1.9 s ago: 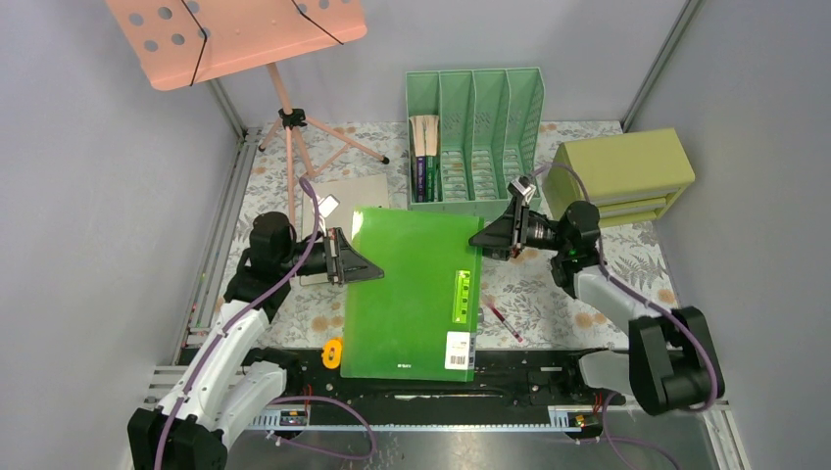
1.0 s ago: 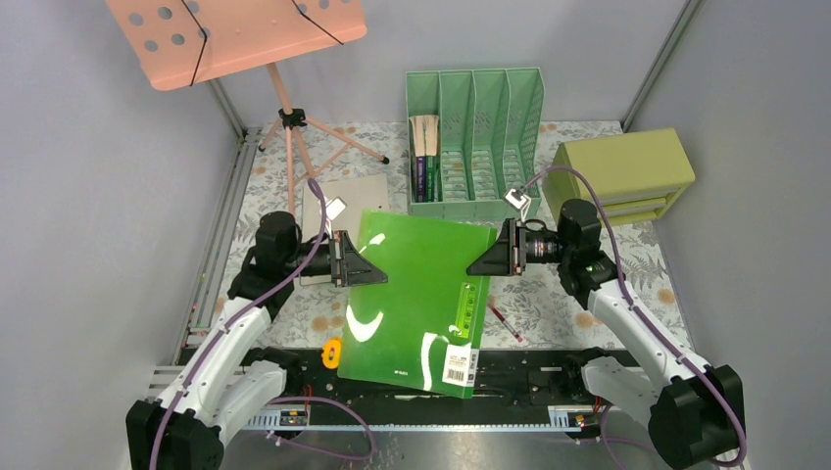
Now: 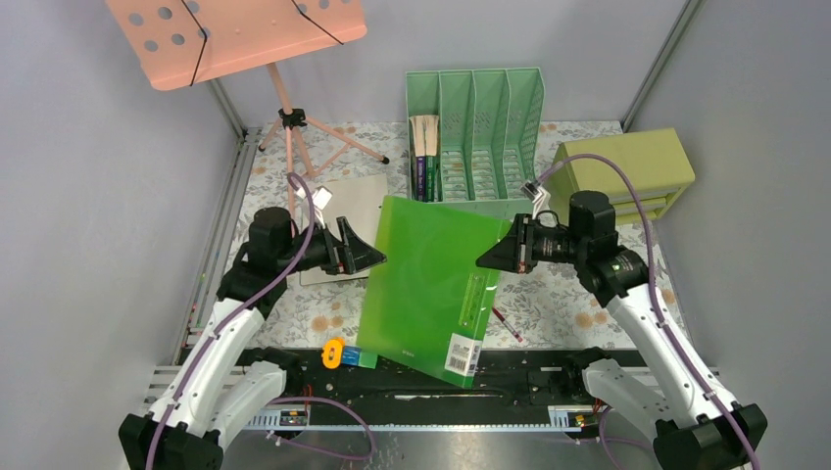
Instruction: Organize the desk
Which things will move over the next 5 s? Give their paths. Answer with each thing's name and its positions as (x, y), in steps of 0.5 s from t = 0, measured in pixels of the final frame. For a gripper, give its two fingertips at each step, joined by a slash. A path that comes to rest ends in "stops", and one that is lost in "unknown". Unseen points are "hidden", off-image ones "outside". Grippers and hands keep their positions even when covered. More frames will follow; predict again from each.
green plastic folder: (431, 291) (463, 253) (506, 222) (521, 202) (510, 182) (507, 144) (509, 110) (497, 110) (490, 109) (480, 102) (472, 100)
robot's left gripper: (367, 256)/(386, 256) (355, 258)/(378, 258) (352, 262)/(376, 263) (332, 266)/(363, 266) (317, 261)/(351, 261) (326, 239)/(360, 240) (324, 242)/(358, 240) (320, 245)/(355, 245) (317, 249)/(353, 251) stops
robot's right gripper: (477, 261)/(477, 261) (502, 238)/(502, 238) (553, 226)/(553, 226) (553, 212)/(553, 212) (540, 187)/(540, 187) (537, 155)/(537, 155) (536, 114)/(536, 114) (528, 109)/(528, 109) (516, 109)/(516, 109) (502, 100)/(502, 100) (487, 100)/(487, 100)

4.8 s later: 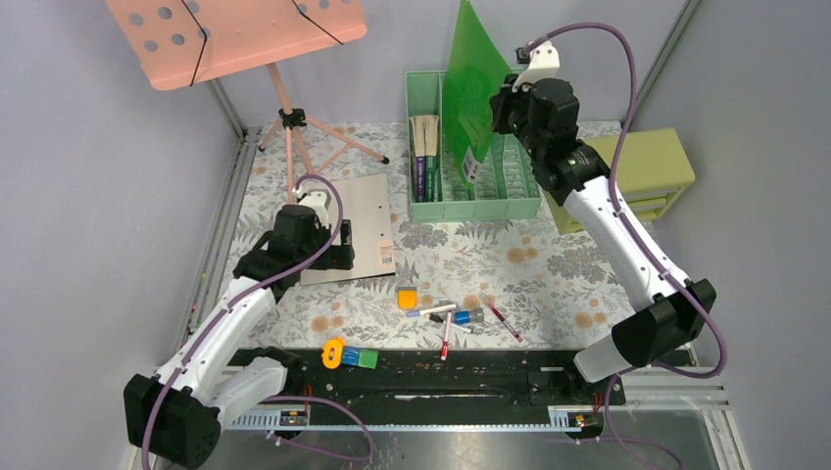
green plastic folder: (474, 97) (469, 104) (464, 111) (461, 120) (464, 125) stops
robot's left gripper: (316, 251)/(353, 253) (316, 253)/(353, 256) (318, 253)/(355, 257) (318, 255)/(356, 259) (318, 253)/(356, 258) (317, 253)/(355, 258) (319, 254)/(356, 260) (320, 258)/(358, 263) (328, 267)/(364, 273) (326, 269)/(361, 268) (302, 257)/(331, 242)
robot's right gripper: (492, 99)/(492, 99) (478, 119)/(478, 119) (477, 119)/(477, 119) (473, 130)/(473, 130) (465, 137)/(487, 131) (470, 135)/(502, 128) (480, 155)/(516, 149) (479, 216)/(512, 213) (457, 257)/(485, 254) (424, 277)/(449, 272) (395, 268)/(419, 264)

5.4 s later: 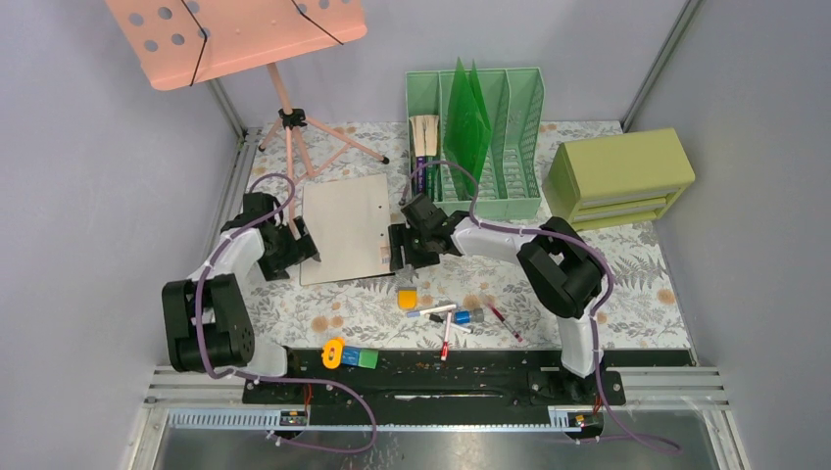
beige binder: (348, 229) (347, 229) (351, 233) (356, 241) (352, 250) (351, 251) (350, 251) (350, 251) (348, 249) (346, 244) (338, 236)
robot's left gripper: (290, 275)/(318, 259) (294, 281)/(318, 268) (303, 281)/(319, 274) (307, 286)/(321, 280) (316, 281)/(337, 271) (302, 268)/(323, 258) (306, 258)/(319, 247) (300, 261)/(313, 252) (302, 259)/(308, 256) (301, 256)/(306, 254) (307, 247)/(310, 244)
robot's right gripper: (392, 269)/(415, 266) (381, 262)/(397, 260) (388, 265)/(396, 265) (394, 273)/(401, 273) (394, 302)/(404, 301) (392, 297)/(412, 296) (391, 270)/(411, 272) (381, 262)/(400, 267) (377, 258)/(394, 264) (374, 249)/(388, 257) (363, 236)/(372, 244)

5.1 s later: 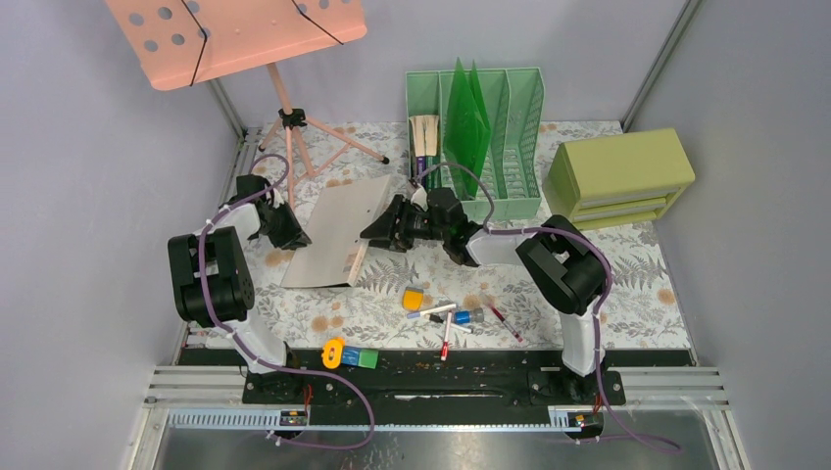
beige binder: (336, 234) (345, 245) (347, 248) (348, 245) (354, 247) (363, 252) (367, 258) (383, 271) (391, 275) (394, 277) (392, 269)
robot's left gripper: (308, 244)/(312, 242) (309, 247)/(317, 242) (293, 266)/(310, 258) (298, 264)/(305, 260) (305, 261)/(308, 259) (313, 262)/(315, 260) (317, 270)/(319, 269) (332, 281)/(334, 279) (341, 288)/(344, 286) (344, 289)/(347, 286) (337, 277)/(345, 272)
robot's right gripper: (360, 235)/(369, 243) (372, 257)/(384, 264) (381, 260)/(399, 269) (375, 257)/(392, 267) (380, 260)/(395, 271) (387, 268)/(400, 281) (388, 266)/(400, 278) (405, 290)/(420, 300) (423, 285)/(440, 295) (423, 278)/(432, 283) (420, 268)/(424, 270)

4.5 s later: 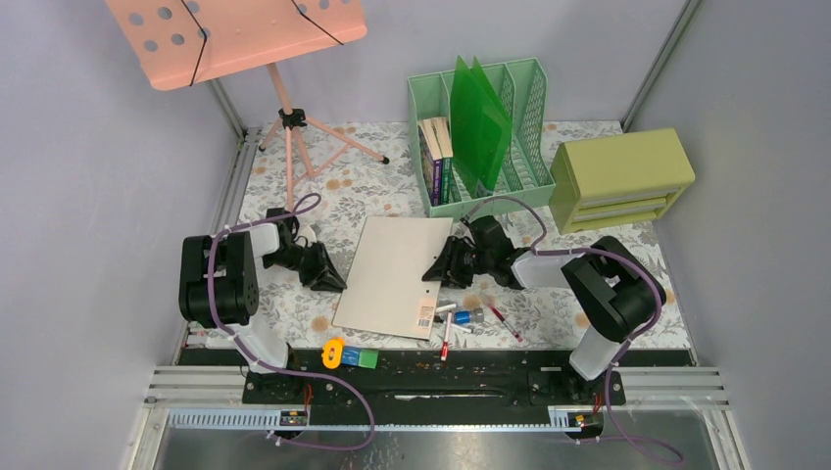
beige binder: (393, 277) (392, 268) (405, 232) (417, 227) (419, 231) (419, 233) (418, 236) (416, 244) (420, 258) (423, 271) (424, 277)
robot's left gripper: (344, 289)/(347, 286) (336, 275)/(344, 269) (316, 223)/(338, 216) (347, 216)/(363, 209) (372, 226)/(386, 220) (384, 222)/(386, 221) (389, 228)/(390, 228) (388, 240)/(388, 240) (394, 258)/(394, 258) stops
robot's right gripper: (423, 278)/(432, 283) (420, 267)/(424, 269) (430, 238)/(434, 239) (455, 232)/(458, 233) (455, 233)/(458, 235) (459, 235)/(462, 236) (460, 243)/(473, 248) (480, 234)/(498, 244) (484, 228)/(496, 242) (486, 218)/(488, 226) (489, 229)/(490, 234)

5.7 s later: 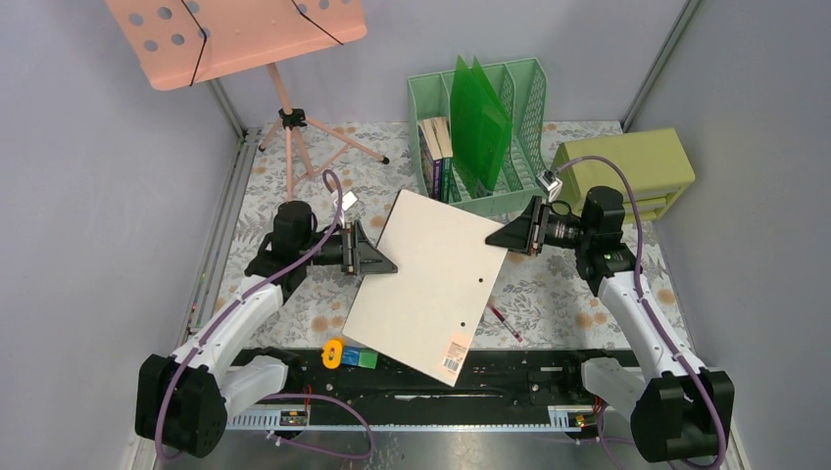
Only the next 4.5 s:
beige binder: (426, 286) (433, 278) (443, 266) (474, 238) (506, 220) (512, 191) (509, 153) (510, 123) (510, 93) (503, 85)
robot's left gripper: (394, 269)/(398, 268) (376, 263)/(395, 262) (338, 253)/(369, 253) (328, 265)/(361, 266) stops
robot's right gripper: (486, 240)/(487, 241) (485, 245)/(487, 246) (494, 229)/(497, 229) (520, 212)/(525, 210) (556, 188)/(564, 186) (550, 160)/(558, 160) (554, 106)/(562, 105) (555, 55)/(564, 55) (546, 48)/(555, 48) (536, 41)/(545, 40)

